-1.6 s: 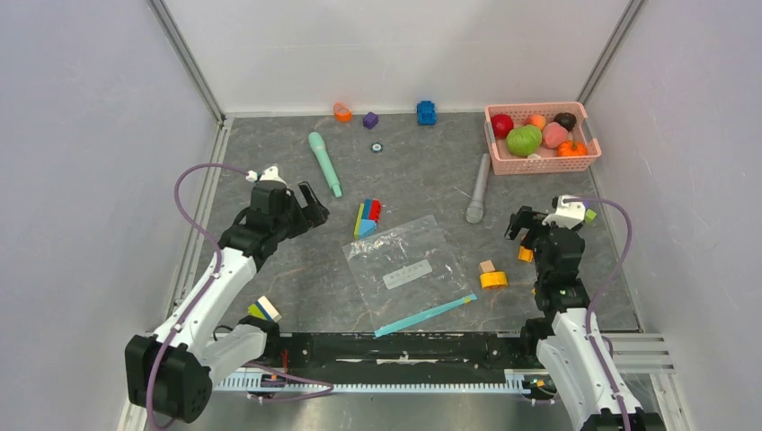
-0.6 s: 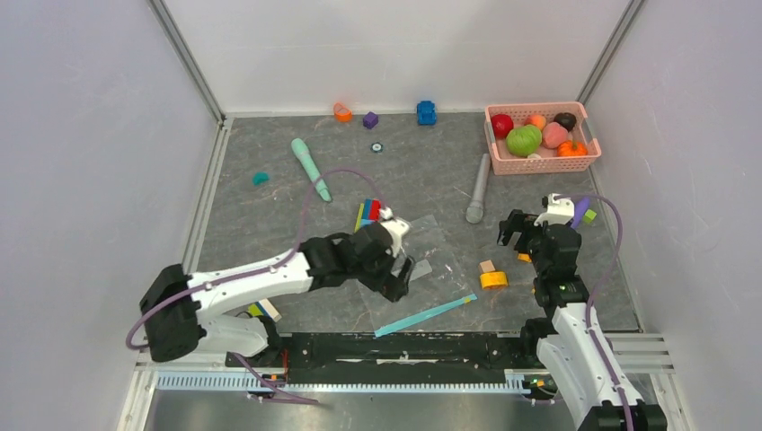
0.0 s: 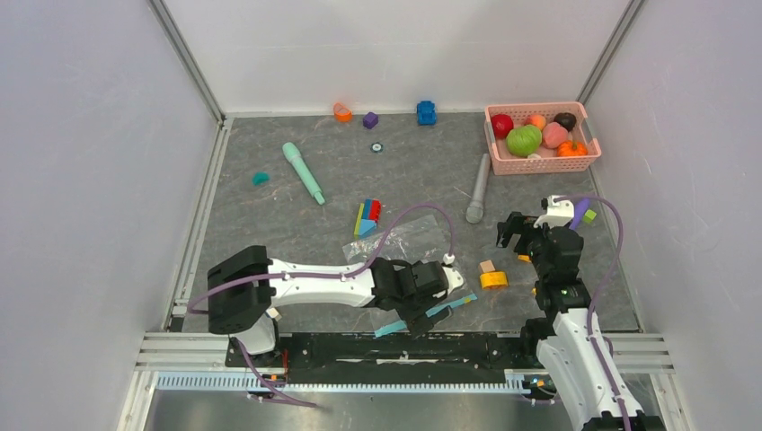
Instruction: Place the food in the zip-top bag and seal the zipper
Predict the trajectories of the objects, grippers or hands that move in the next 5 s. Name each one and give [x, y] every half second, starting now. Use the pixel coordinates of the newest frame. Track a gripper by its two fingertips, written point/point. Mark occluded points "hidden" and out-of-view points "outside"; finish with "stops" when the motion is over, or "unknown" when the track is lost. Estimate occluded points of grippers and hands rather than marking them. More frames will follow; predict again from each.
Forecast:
clear zip-top bag with blue zipper: [408, 274] [407, 262] [406, 249] [402, 231] [396, 214] [396, 214] [392, 220] [387, 230] [383, 227] [376, 226] [365, 238]
mint green toy microphone: [302, 171] [295, 176] [288, 181] [282, 184] stops
robot's left gripper: [407, 298]/[424, 328] [407, 306]/[413, 315] [412, 281]/[412, 281] [396, 246]/[396, 246] [394, 235]/[394, 235] [396, 235]/[396, 235] [361, 222]/[381, 225] [365, 222]/[399, 226] [363, 225]/[388, 227] [356, 230]/[356, 230] [352, 239]/[352, 239]
robot's right gripper: [499, 223]/[532, 225] [498, 223]/[531, 225] [499, 222]/[532, 225] [482, 218]/[511, 211] [418, 227]/[438, 205] [415, 219]/[427, 212] [411, 219]/[411, 219] [396, 224]/[396, 224] [392, 227]/[392, 227] [415, 207]/[415, 207] [399, 218]/[399, 218]

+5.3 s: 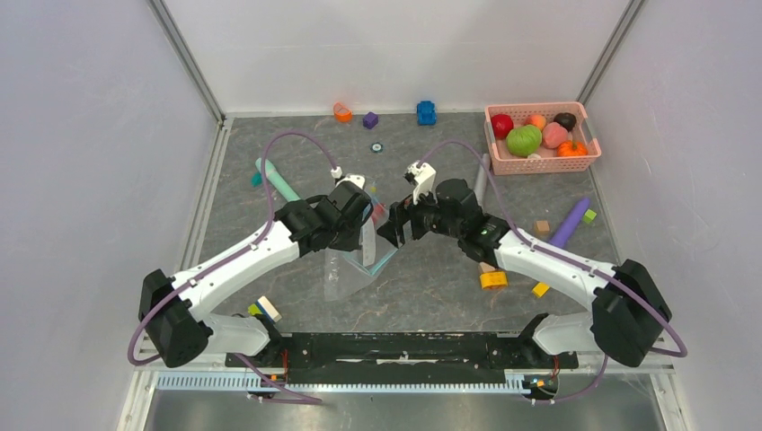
pink plastic basket: [542, 138] [542, 138] [542, 138] [524, 137] [505, 147] [482, 165] [474, 175] stops
green cabbage: [524, 141] [524, 141] [524, 141] hidden hidden [472, 171] [466, 180] hidden [464, 188] [466, 185] [464, 171]
red pomegranate: [501, 125] hidden hidden [473, 127] [462, 142] [439, 166] [431, 180] [430, 181] [432, 183] [435, 185] [443, 192]
small orange fruit: [536, 123] [536, 123] [536, 123] hidden [487, 132] [466, 151] [457, 162] [453, 163] [452, 163] [452, 163] hidden
pink peach: [554, 135] [554, 135] [554, 135] [533, 131] [512, 137] [489, 154] [479, 163] hidden hidden hidden [477, 164]
dark purple fruit: [566, 121] [566, 121] [566, 121] [541, 115] [516, 120] [490, 136] [478, 144] [476, 145] hidden hidden [475, 145]
small orange pumpkin: [571, 150] [571, 150] [571, 150] [555, 142] [536, 146] [514, 161] [505, 169] [504, 170] [504, 170] hidden [504, 170]
small white mushroom: [535, 157] hidden hidden hidden hidden hidden hidden hidden hidden hidden [480, 201]
grey toy microphone: [479, 191] [479, 191] [479, 191] [474, 191] [465, 192] [435, 205] [396, 216] [387, 217] stops
robot's right gripper: [379, 228]/[401, 211] [444, 151]/[475, 141] [475, 148]/[499, 140] [483, 153]/[486, 152] [467, 173]/[470, 172] [449, 201]/[452, 199] [443, 217]/[447, 213] [430, 215]/[455, 197] [450, 186]/[482, 179] [465, 188]/[469, 187] [477, 172]/[479, 172]

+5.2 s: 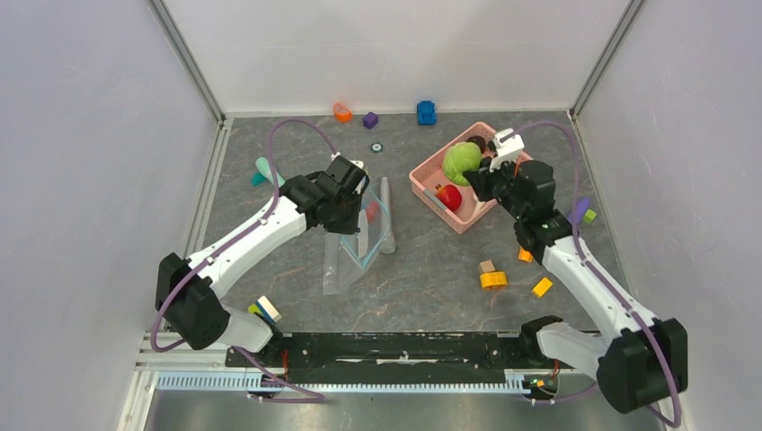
clear zip-top bag with blue zipper: [355, 237] [355, 237] [356, 237] [352, 237] [351, 239] [358, 240] [360, 239] [362, 239] [364, 238] [368, 238] [371, 238]
green cabbage: [462, 163] [403, 221] [381, 230] [380, 219] [383, 213] [378, 216] [373, 222] [362, 238] [352, 254] [355, 254] [360, 255]
robot's left gripper: [353, 231]/[353, 231] [354, 232]/[354, 232] [354, 230]/[354, 230] [347, 225]/[347, 225] [359, 228]/[359, 228] [360, 232]/[360, 232] [364, 230]/[364, 230] [361, 229]/[361, 229] [362, 229]/[362, 229] [361, 228]/[361, 228] [347, 230]/[372, 233]
robot's right gripper: [468, 171]/[469, 170] [416, 222]/[416, 218] [392, 232]/[393, 227] [385, 220]/[387, 216] [395, 215]/[399, 211] [380, 221]/[384, 214] [376, 225]/[393, 205] [375, 216]/[400, 189] [386, 210]/[412, 188] [401, 223]/[401, 223] [397, 223]/[397, 223]

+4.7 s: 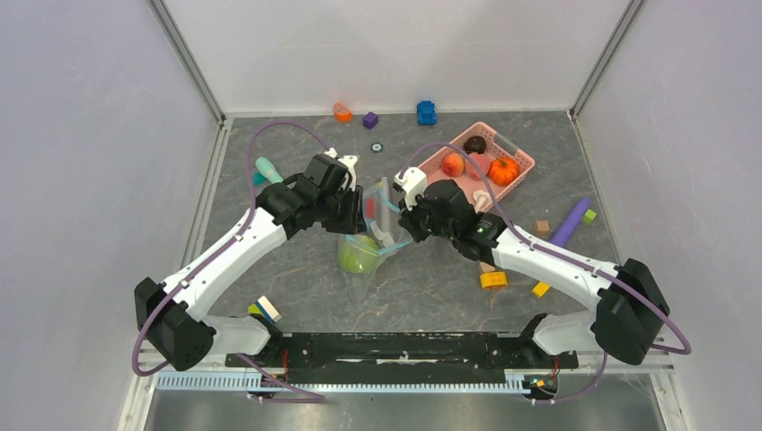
red pomegranate: hidden hidden hidden hidden hidden [445, 195] [447, 196] [450, 198] [449, 197] [427, 183] [401, 193]
grey toy microphone: [386, 217] [386, 217] [386, 217] [395, 216] [405, 215] [413, 213] stops
robot's left gripper: [356, 228]/[366, 229] [342, 235]/[367, 238] [339, 224]/[357, 226] [345, 223]/[345, 223] [346, 218]/[346, 218] [347, 220]/[347, 220] [351, 220]/[351, 220] stops
robot's right gripper: [400, 221]/[400, 221] [396, 223]/[396, 223] [397, 223]/[397, 223] [385, 224]/[406, 203] [419, 164]/[452, 149] [440, 168]/[472, 167] [438, 183]/[469, 185] [440, 194]/[465, 197] [443, 192]/[467, 192] [429, 176]/[449, 165] [378, 221]/[385, 192]

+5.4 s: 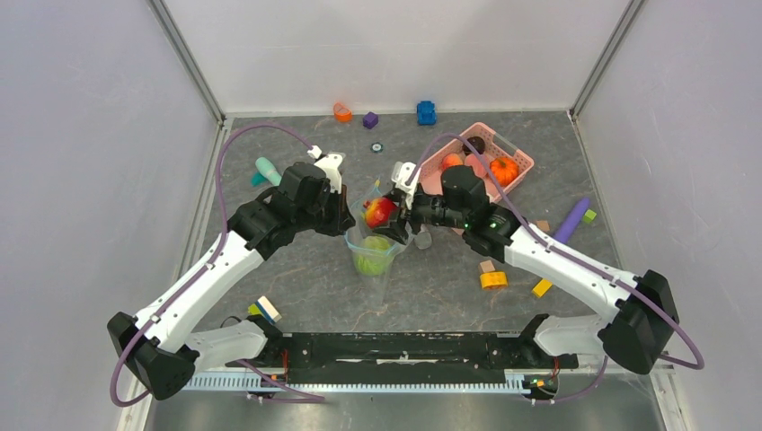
red pomegranate: [380, 212] [383, 221] [386, 230] stops
small orange fruit: [452, 164] [452, 164] [452, 164] [452, 164] hidden [452, 166] [450, 167] hidden hidden [408, 178] [378, 219]
robot's right gripper: [373, 226]/[382, 199] [373, 223]/[389, 190] [377, 215]/[397, 183] [404, 179]/[437, 155] [442, 168]/[477, 157] [447, 154]/[476, 141] [441, 162]/[464, 152] [443, 165]/[460, 157] [451, 154]/[470, 146] [389, 205]/[395, 181] [377, 237]/[380, 214]

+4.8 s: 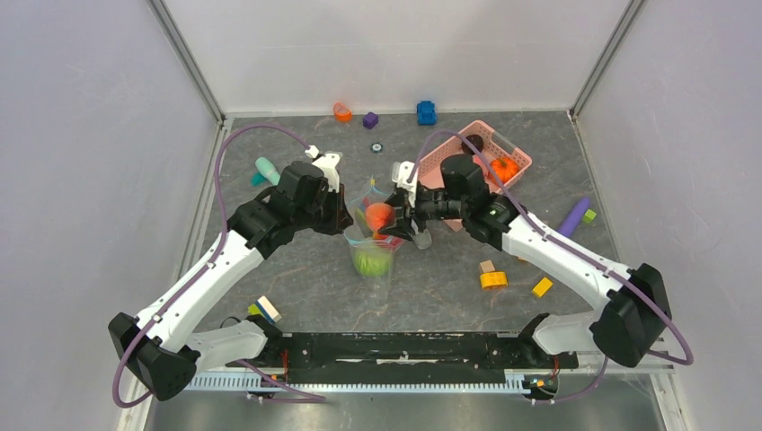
small orange fruit: [380, 217] [376, 218] [370, 213] [360, 216] [355, 229] stops
pink peach: [476, 166] [476, 166] [476, 166] [476, 166] [476, 166] hidden hidden hidden hidden [466, 161] [394, 184]
robot's right gripper: [379, 230]/[382, 207] [376, 230]/[382, 209] [369, 221]/[378, 201] [357, 218]/[374, 188] [376, 193]/[402, 166] [442, 147]/[476, 139] [458, 160]/[488, 152] [467, 168]/[488, 162] [468, 159]/[493, 153] [444, 156]/[467, 144] [383, 201]/[391, 175]

